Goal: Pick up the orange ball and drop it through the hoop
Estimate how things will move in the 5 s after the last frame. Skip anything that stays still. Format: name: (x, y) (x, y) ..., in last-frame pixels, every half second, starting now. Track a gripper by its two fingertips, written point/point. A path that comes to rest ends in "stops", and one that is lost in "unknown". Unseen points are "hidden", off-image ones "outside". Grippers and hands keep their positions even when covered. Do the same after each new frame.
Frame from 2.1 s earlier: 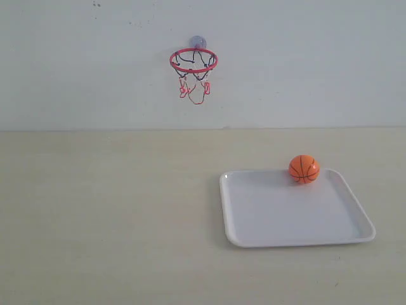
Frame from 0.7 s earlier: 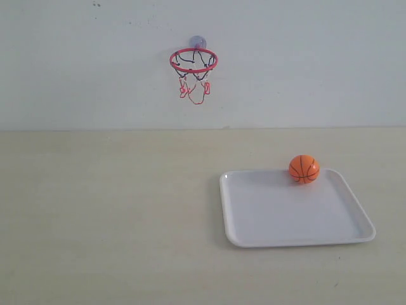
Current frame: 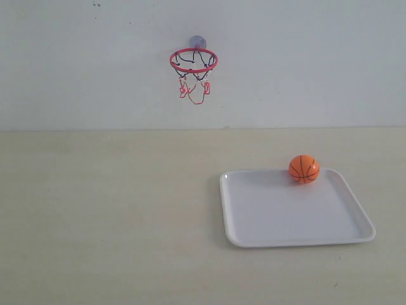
small orange basketball: (304, 169) (304, 169) (304, 169) (304, 169) (304, 169) (304, 169) (304, 169) (304, 169) (304, 169) (304, 171) (302, 141)
robot's right gripper: outside outside outside (405, 81)/(405, 81) (327, 113)/(353, 113) (290, 155)/(323, 154) (288, 154)/(321, 156) (289, 159)/(322, 161) (287, 164)/(320, 167) (289, 164)/(315, 166) (294, 145)/(321, 145)

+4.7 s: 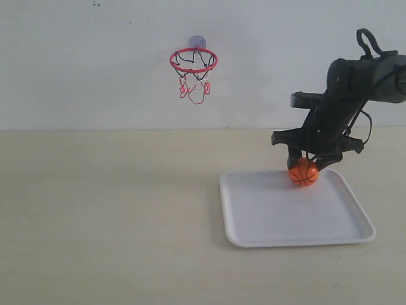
small orange basketball: (304, 172) (300, 121) (282, 105) (227, 73) (226, 45) (219, 50) (208, 46) (199, 42) (203, 41) (176, 75) (140, 116)
robot's right gripper: (290, 166)/(316, 168) (290, 118)/(317, 117) (271, 106)/(295, 105) (213, 55)/(235, 55) (217, 35)/(240, 38) (212, 42)/(231, 46) (196, 28)/(214, 30) (193, 36)/(211, 38) (197, 35)/(216, 38) (193, 31)/(225, 41) (190, 31)/(224, 41)

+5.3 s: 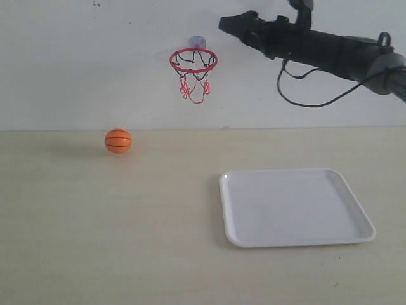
small orange basketball: (118, 141) (71, 148) (22, 155) (0, 161) hidden hidden hidden hidden hidden hidden hidden
robot's right gripper: (222, 24)/(246, 38) (325, 20)/(324, 28) (329, 33)/(329, 33) (350, 56)/(350, 56) (341, 211)/(341, 211) (383, 122)/(383, 122) outside outside outside outside outside

